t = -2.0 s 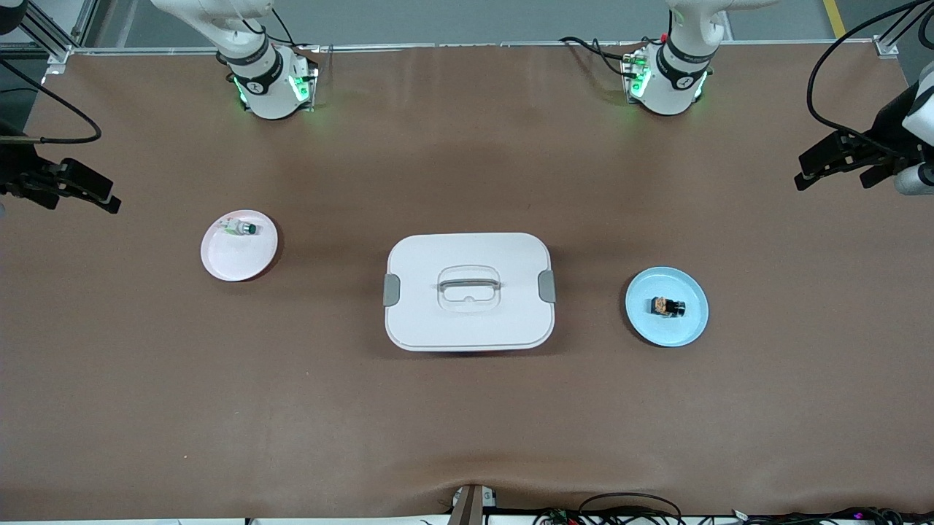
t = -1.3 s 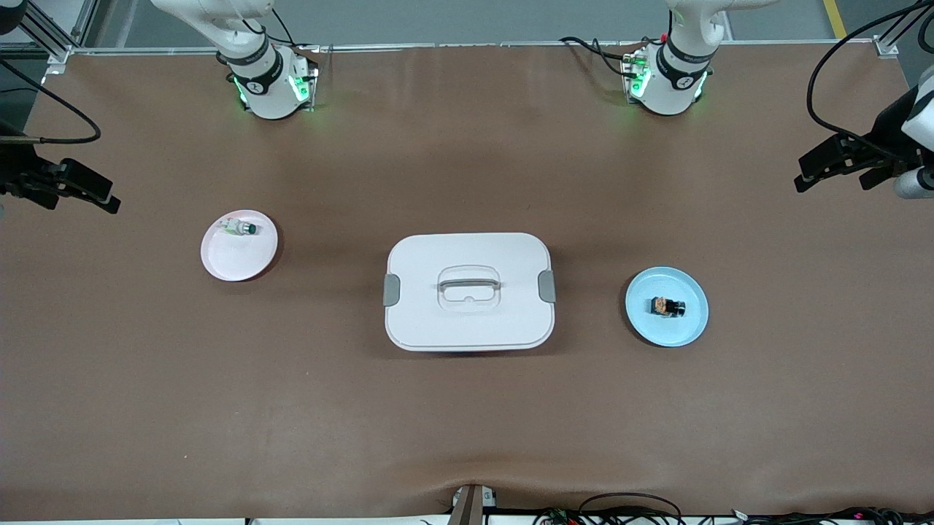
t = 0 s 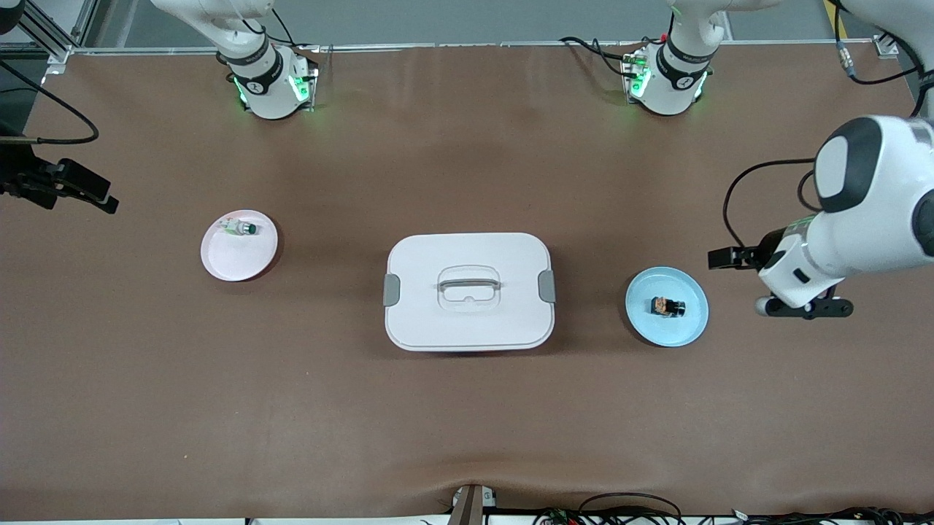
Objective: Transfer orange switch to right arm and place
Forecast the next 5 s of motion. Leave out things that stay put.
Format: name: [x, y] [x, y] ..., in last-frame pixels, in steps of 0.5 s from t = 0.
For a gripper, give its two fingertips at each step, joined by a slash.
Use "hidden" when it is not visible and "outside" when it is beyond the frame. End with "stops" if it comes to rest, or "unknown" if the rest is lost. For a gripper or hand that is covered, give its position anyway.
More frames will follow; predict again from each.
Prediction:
orange and black switch: [668, 308] [668, 308] [668, 308] [668, 308] [668, 308] [668, 308] [668, 308] [668, 308] [671, 305] [676, 293] [669, 264]
robot's left gripper: [712, 264]/[760, 265] [674, 290]/[718, 291] [663, 306]/[704, 309] [659, 309]/[700, 311] [655, 305]/[695, 306] [651, 305]/[690, 307] [650, 308]/[688, 309] [653, 309]/[682, 310] [654, 309]/[682, 310] [664, 293]/[695, 292] [663, 266]/[692, 252]

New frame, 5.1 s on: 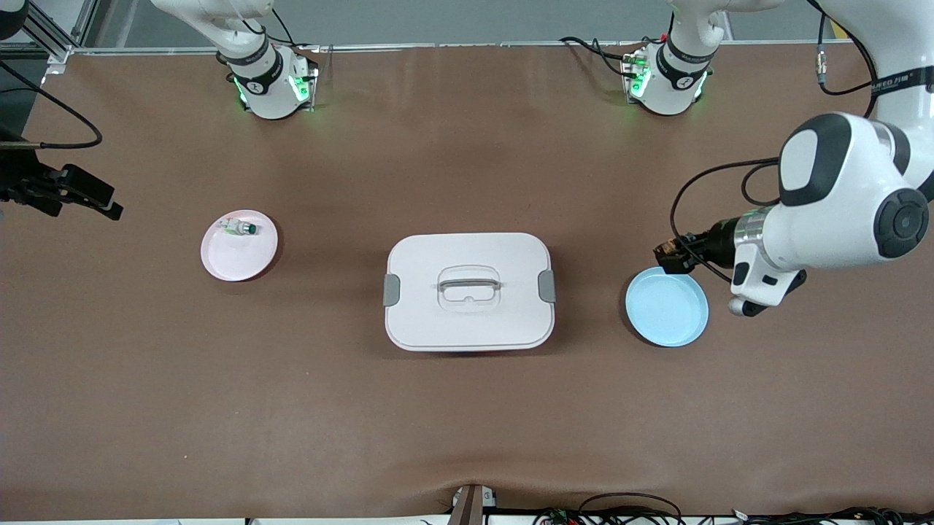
orange and black switch: [667, 255] [607, 231] [538, 212] [474, 197] [430, 198] [409, 191] stops
robot's left gripper: [660, 260]/[687, 243] [605, 237]/[627, 210] [535, 221]/[553, 189] [463, 214]/[476, 179] [420, 218]/[432, 184] [399, 210]/[412, 177] stops
robot's right gripper: [61, 211]/[118, 214] [76, 210]/[129, 212] [127, 211]/[174, 211] [262, 228]/[296, 228] [323, 181]/[359, 168] [356, 167]/[394, 150] [361, 182]/[400, 168] [374, 198]/[413, 188] [393, 204]/[432, 195] [399, 205]/[433, 197] [396, 198]/[431, 190]

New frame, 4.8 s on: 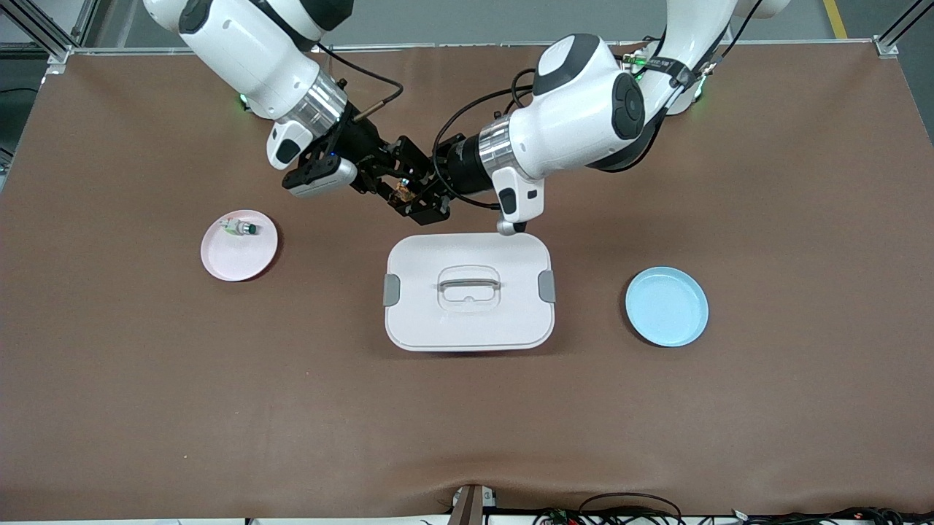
orange and black switch: [409, 191] [409, 191] [409, 191] [406, 190] [357, 208] [287, 224] [222, 233] [222, 237] [223, 240] [225, 244] [231, 248]
robot's left gripper: [399, 210]/[411, 177] [399, 210]/[411, 177] [398, 210]/[410, 177] [399, 214]/[415, 171] [408, 222]/[428, 182] [464, 237]/[497, 209] [550, 246]/[592, 223] [629, 247]/[680, 237] [730, 248]/[783, 235] [779, 249]/[832, 234] [791, 241]/[845, 228]
robot's right gripper: [399, 202]/[433, 193] [403, 200]/[425, 194] [407, 199]/[423, 195] [405, 200]/[421, 197] [360, 214]/[377, 208] [290, 228]/[306, 218] [212, 241]/[224, 225] [199, 252]/[207, 236] [218, 251]/[224, 236] [226, 250]/[231, 237] [236, 257]/[241, 245]

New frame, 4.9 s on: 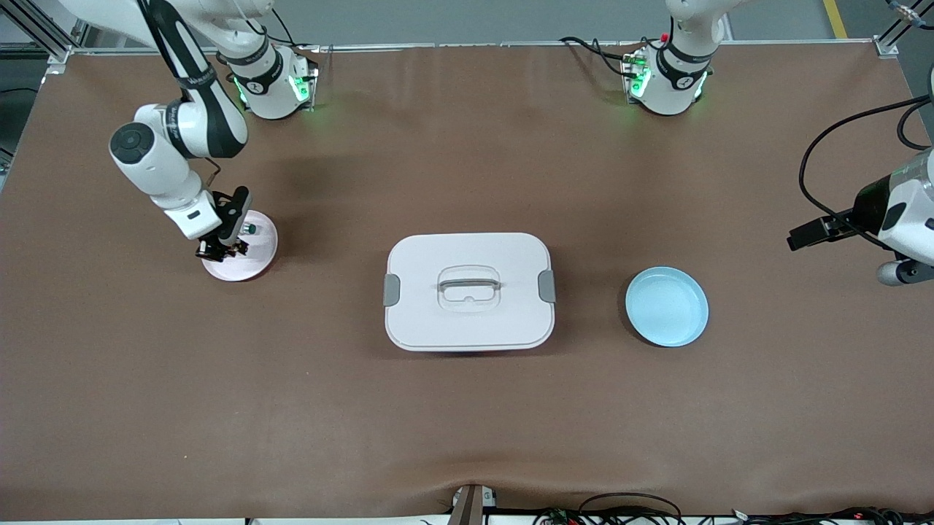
robot's left gripper: [793, 244]/[847, 231] [789, 239]/[845, 225] [792, 226]/[849, 214] [804, 198]/[864, 189] [805, 185]/[866, 176] [812, 170]/[877, 163] stops
robot's right gripper: [229, 257]/[235, 244] [245, 259]/[250, 247] [244, 259]/[249, 247] [241, 260]/[246, 248] [228, 270]/[242, 239] [225, 267]/[239, 235] [210, 252]/[224, 216] [170, 256]/[188, 215] [138, 251]/[176, 218] [86, 241]/[139, 221] [41, 223]/[103, 214]

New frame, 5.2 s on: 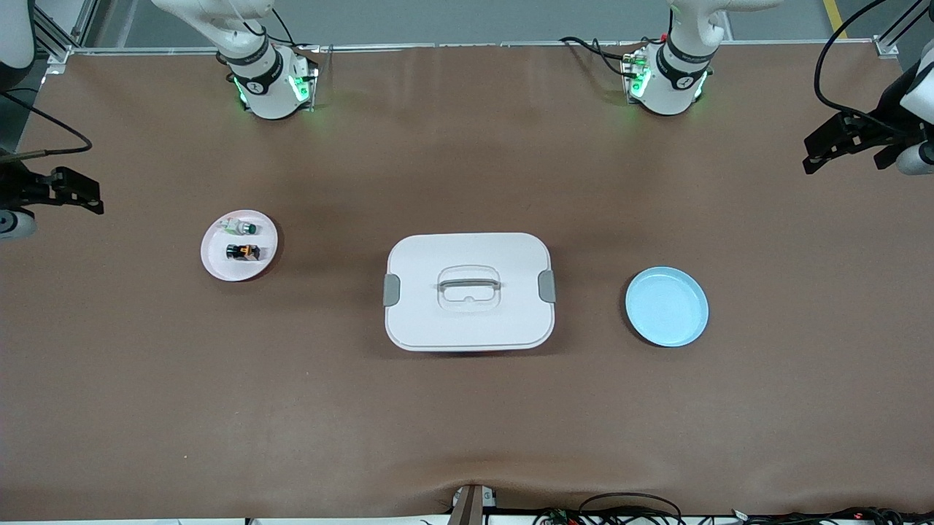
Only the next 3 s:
robot's right gripper: [36, 220]/[99, 209] [39, 217]/[104, 214] [27, 215]/[96, 213] [35, 211]/[103, 209] [35, 202]/[94, 201] [21, 189]/[81, 188] [13, 181]/[76, 180]

